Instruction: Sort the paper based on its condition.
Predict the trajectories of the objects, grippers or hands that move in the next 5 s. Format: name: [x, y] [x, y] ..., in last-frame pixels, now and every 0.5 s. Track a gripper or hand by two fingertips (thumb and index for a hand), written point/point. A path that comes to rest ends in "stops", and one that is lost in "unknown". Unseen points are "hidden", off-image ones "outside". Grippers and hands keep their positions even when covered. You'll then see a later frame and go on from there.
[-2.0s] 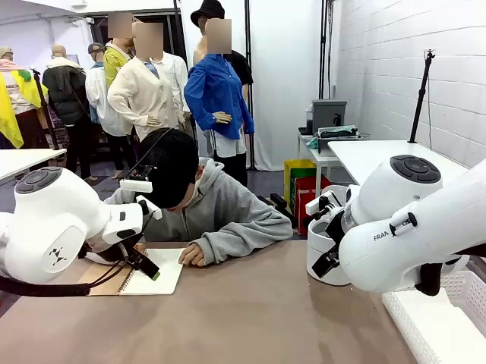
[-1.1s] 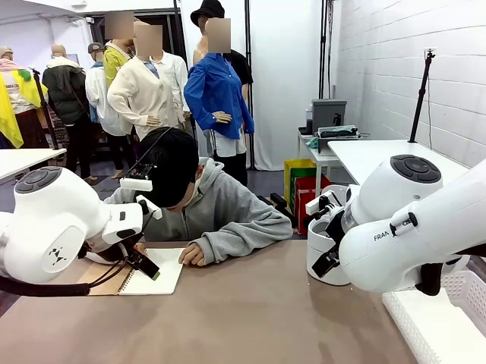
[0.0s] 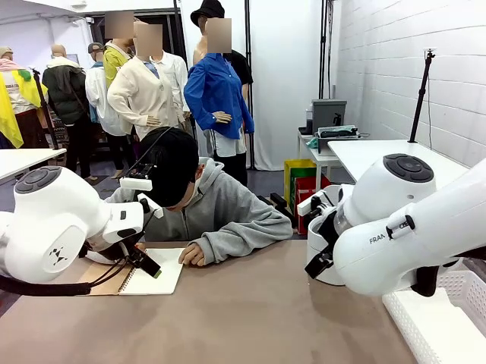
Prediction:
orange pencil: hidden [139, 249] [141, 249] [142, 248] [106, 247] [96, 243] [104, 245] [110, 245] [110, 249] [113, 251] [123, 250]
hand on the left: [146, 251]/[147, 256] [147, 253]/[146, 258] [148, 253]/[147, 257] [150, 253]/[149, 257] [118, 253]/[118, 259] [105, 244]/[109, 253] [111, 247]/[111, 254] [120, 249]/[122, 256] [120, 253]/[124, 260] [124, 255]/[128, 262] [133, 254]/[136, 261]
hand on the right: [185, 251]/[180, 262] [185, 251]/[180, 262] [185, 251]/[180, 262] [185, 251]/[180, 262] [197, 254]/[190, 262] [199, 260]/[192, 271] [199, 262]/[194, 274] [198, 263]/[194, 276] [193, 264]/[187, 278] [188, 263]/[181, 276] [185, 260]/[178, 272]
robot's left gripper: [160, 276]/[138, 261] [169, 252]/[148, 233] [171, 246]/[151, 224] [171, 247]/[151, 226] [174, 260]/[156, 237] [153, 268]/[150, 244] [121, 227]/[121, 206] [122, 181]/[109, 164] [121, 181]/[110, 164] [129, 184]/[116, 163] [124, 174]/[111, 153]
robot's right gripper: [336, 258]/[311, 276] [310, 258]/[285, 278] [298, 249]/[273, 270] [299, 252]/[274, 272] [298, 257]/[273, 276] [285, 254]/[258, 267] [268, 214]/[243, 227] [269, 167]/[242, 183] [271, 163]/[243, 180] [277, 155]/[247, 167] [280, 150]/[249, 160]

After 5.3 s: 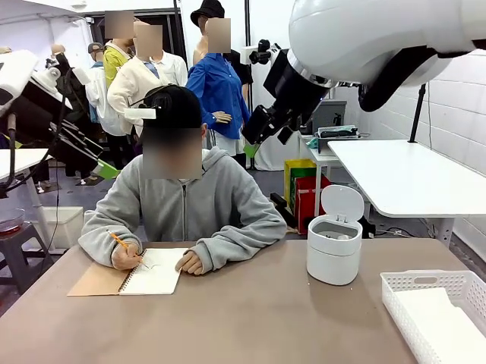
orange pencil: [128, 249] [132, 249] [132, 249] [132, 249] [132, 249] [132, 249] [131, 250] [131, 250] [131, 249] [109, 253] [88, 256]
hand on the left: [139, 254]/[141, 260] [141, 253]/[144, 260] [141, 253]/[144, 262] [141, 253]/[144, 262] [140, 254]/[143, 262] [140, 254]/[143, 261] [140, 255]/[142, 262] [140, 255]/[142, 262] [140, 254]/[142, 262] [113, 257]/[119, 263] [86, 260]/[96, 265]
hand on the right: [184, 258]/[176, 269] [184, 258]/[176, 269] [184, 258]/[176, 269] [184, 258]/[176, 269] [184, 258]/[176, 269] [184, 258]/[176, 269] [184, 258]/[173, 268] [166, 276]/[160, 290] [160, 281]/[158, 294] stops
robot's left gripper: [116, 176]/[104, 155] [100, 170]/[89, 149] [92, 165]/[80, 145] [86, 154]/[73, 137] stops
robot's right gripper: [280, 144]/[248, 154] [279, 140]/[247, 150] [283, 136]/[251, 145] [290, 127]/[258, 134] [292, 121]/[261, 128] [304, 131]/[274, 139] stops

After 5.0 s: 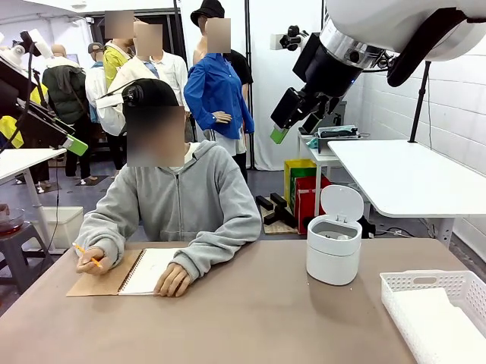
white sheet of paper: [154, 271] [154, 271] [154, 269] [154, 267] [154, 268] [155, 261] [155, 263] [155, 266] [157, 265] [167, 257] [176, 250]
orange pencil: [88, 256] [99, 260] [104, 262] [107, 263] stops
hand on the left: [86, 260]/[96, 265] [103, 264]/[107, 274] [109, 267]/[113, 278] [113, 271]/[116, 281] stops
hand on the right: [162, 278]/[155, 293] [147, 280]/[141, 296] [147, 276]/[141, 288] [151, 270]/[144, 278] [160, 270]/[162, 285] [166, 269]/[172, 275] [169, 263]/[177, 267] [171, 257]/[179, 263] [174, 254]/[182, 260] [185, 252]/[193, 258] [194, 251]/[202, 258]
robot's left gripper: [87, 153]/[76, 137] [76, 156]/[72, 140] stops

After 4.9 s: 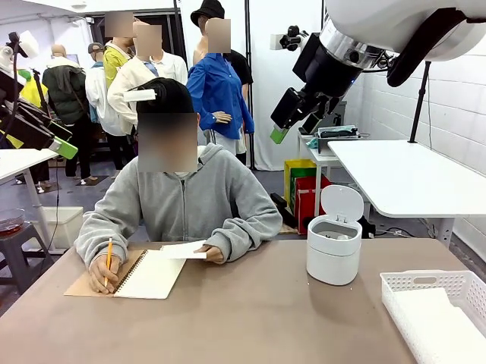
white sheet of paper: [176, 250] [175, 248] [171, 236] [169, 234] [173, 230] [178, 227] [175, 226] [166, 225] [172, 221] [203, 226] [251, 258]
orange pencil: [109, 263] [114, 258] [134, 234] [132, 230] [146, 227] [159, 225] [159, 223] [151, 221] [158, 220] [155, 219] [140, 221]
hand on the left: [113, 271]/[116, 281] [121, 262]/[124, 275] [146, 227]/[153, 250] [145, 228]/[146, 238] [158, 218]/[156, 231] [170, 209]/[167, 223] [169, 207]/[166, 219] [159, 210]/[157, 218] [165, 210]/[172, 225] [159, 210]/[166, 229] [140, 213]/[136, 228]
hand on the right: [194, 251]/[202, 258] [193, 249]/[199, 255] [189, 236]/[186, 244] [185, 226]/[186, 239] [186, 224]/[184, 239] [187, 222]/[182, 238] [181, 216]/[176, 231] [171, 208]/[168, 219] [170, 207]/[171, 212] [191, 216]/[196, 221] [233, 251]/[243, 254]

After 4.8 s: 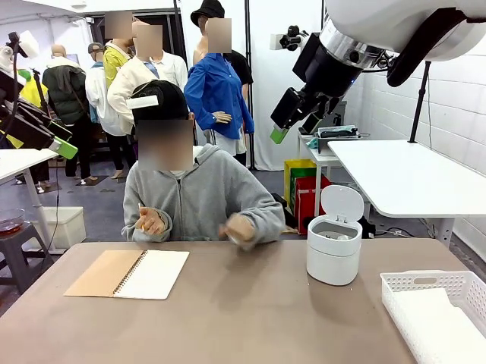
white sheet of paper: [240, 237] [268, 290] stops
orange pencil: [142, 219] [138, 224] [136, 222] [135, 221] [136, 228] [142, 246] [145, 251] stops
hand on the left: [141, 212]/[137, 226] [140, 215]/[134, 231] [137, 213]/[131, 228] [135, 212]/[128, 225] [138, 222]/[132, 233] [148, 249]/[147, 258] [152, 254]/[152, 262] stops
hand on the right: [222, 230]/[229, 237] [250, 283]/[264, 280] [220, 279]/[230, 282] [190, 275]/[197, 285] [170, 275]/[174, 288] [166, 282]/[168, 292] stops
robot's right gripper: [305, 132]/[275, 140] [305, 132]/[275, 140] [305, 133]/[275, 142] [292, 170]/[263, 180] [275, 198]/[246, 213] [270, 218]/[241, 236] [270, 222]/[241, 241] [270, 243]/[243, 261] [273, 270]/[248, 290] [281, 287]/[256, 306] [281, 292]/[257, 310]

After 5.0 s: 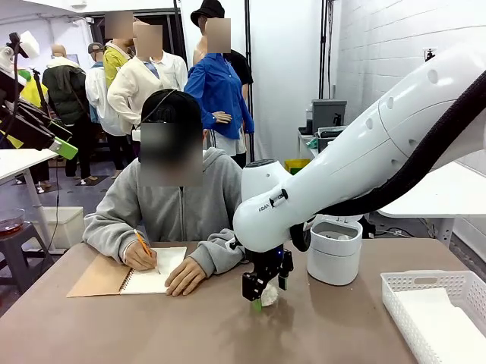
white sheet of paper: [267, 293] [268, 293] [269, 293] [270, 293] [282, 268] [299, 238] [317, 207] [331, 218] [335, 218] [334, 230] [334, 233]
robot's right gripper: [281, 292]/[257, 310] [280, 290]/[256, 308] [275, 296]/[260, 308] [274, 297]/[262, 306] [284, 271]/[271, 279] [300, 232]/[286, 239] [320, 210]/[306, 218] [337, 221]/[322, 229] [344, 218]/[325, 230] [348, 213]/[320, 230] [341, 215]/[312, 230]

